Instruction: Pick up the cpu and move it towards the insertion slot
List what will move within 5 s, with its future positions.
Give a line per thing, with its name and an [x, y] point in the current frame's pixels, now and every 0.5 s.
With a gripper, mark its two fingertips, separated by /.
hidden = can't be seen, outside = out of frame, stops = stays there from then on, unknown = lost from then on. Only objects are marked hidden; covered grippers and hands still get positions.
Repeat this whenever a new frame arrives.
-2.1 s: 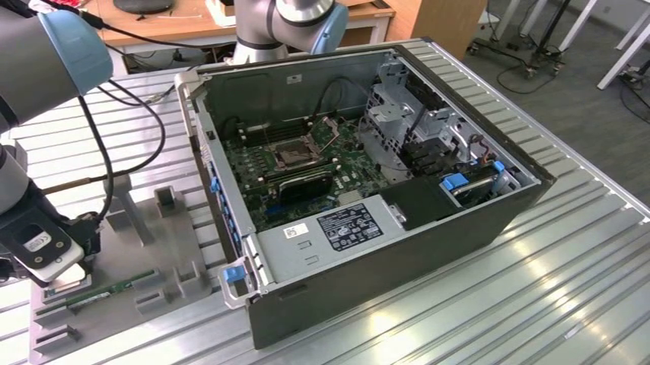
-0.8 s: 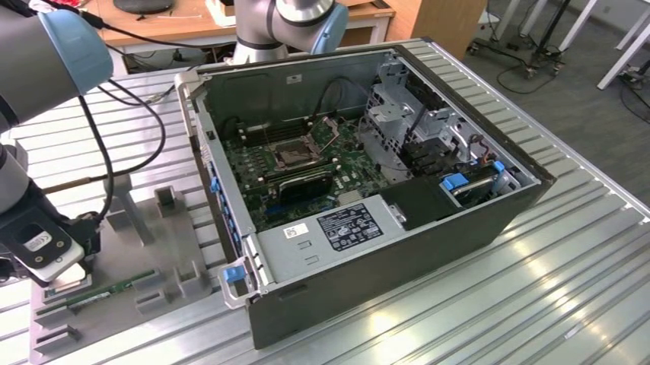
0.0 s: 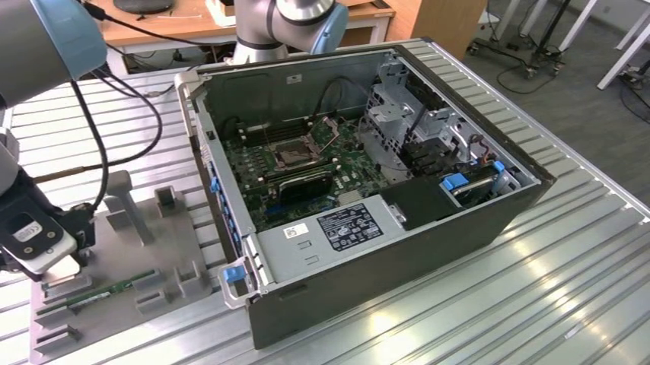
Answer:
silver square CPU: [59, 267] [53, 261] [47, 256] [41, 251] [35, 245] [29, 239] [23, 234] stops
black two-finger gripper: [39, 278]/[81, 263] [32, 272]/[76, 257] [26, 267]/[71, 251] [19, 262]/[65, 246] [13, 256]/[60, 240] [6, 250]/[54, 234] [1, 245]/[50, 230] stops

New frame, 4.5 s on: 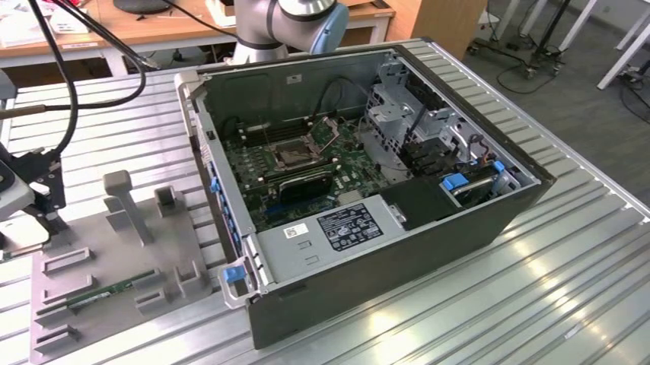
silver square CPU: [23, 234] [20, 230] [17, 226] [13, 222] [8, 217] [8, 217] [8, 216] [7, 215] [5, 210] [3, 205] [1, 201]
black two-finger gripper: [1, 245]/[50, 230] [1, 241]/[47, 227] [0, 238]/[44, 223] [0, 233]/[40, 219] [0, 228]/[36, 214] [0, 228]/[36, 214] [0, 228]/[35, 213] [0, 226]/[34, 212] [0, 222]/[30, 208] [0, 218]/[26, 204] [0, 213]/[22, 199]

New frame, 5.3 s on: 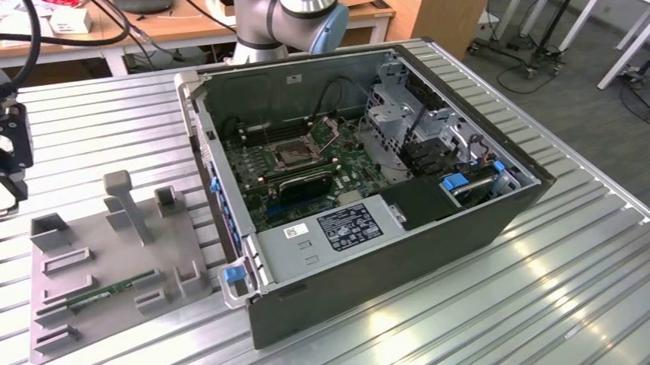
black two-finger gripper: [0, 211]/[19, 197] [0, 208]/[17, 194] [0, 205]/[15, 191] [0, 202]/[12, 188] [0, 200]/[10, 186] [0, 198]/[9, 184] [0, 197]/[8, 183] [0, 196]/[6, 181] [0, 194]/[4, 180] stops

